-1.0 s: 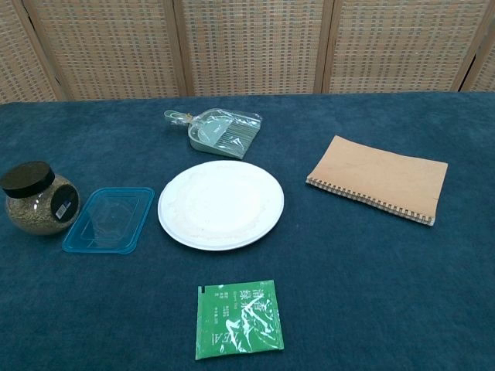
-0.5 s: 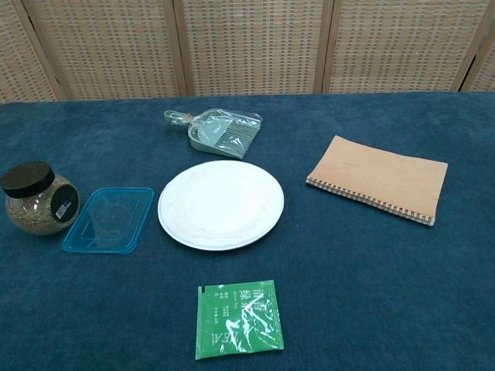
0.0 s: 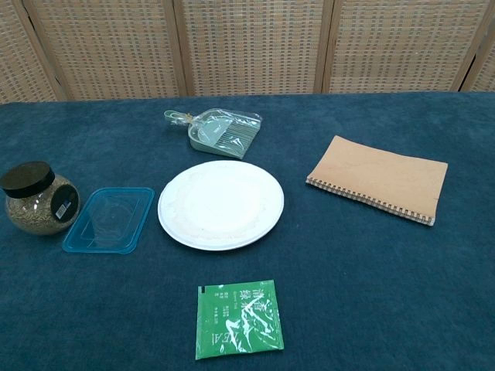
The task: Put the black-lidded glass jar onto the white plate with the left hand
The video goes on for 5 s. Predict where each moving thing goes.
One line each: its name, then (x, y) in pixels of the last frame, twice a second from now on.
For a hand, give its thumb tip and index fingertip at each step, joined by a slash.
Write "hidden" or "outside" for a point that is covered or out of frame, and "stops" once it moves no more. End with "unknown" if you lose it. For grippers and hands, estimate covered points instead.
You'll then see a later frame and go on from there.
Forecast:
black-lidded glass jar: (41, 199) (41, 199) (41, 199) (41, 199) (42, 198) (40, 192) (52, 165) (122, 147) (190, 157) (216, 174) (216, 183)
left robot hand: outside outside (0, 193)/(46, 126) (14, 204)/(57, 140) (36, 207)/(66, 165) (44, 194)/(62, 169) (56, 164)/(73, 142) (128, 143)/(142, 121) (201, 155)/(210, 134) (229, 175)/(239, 153) (231, 181)/(246, 143)

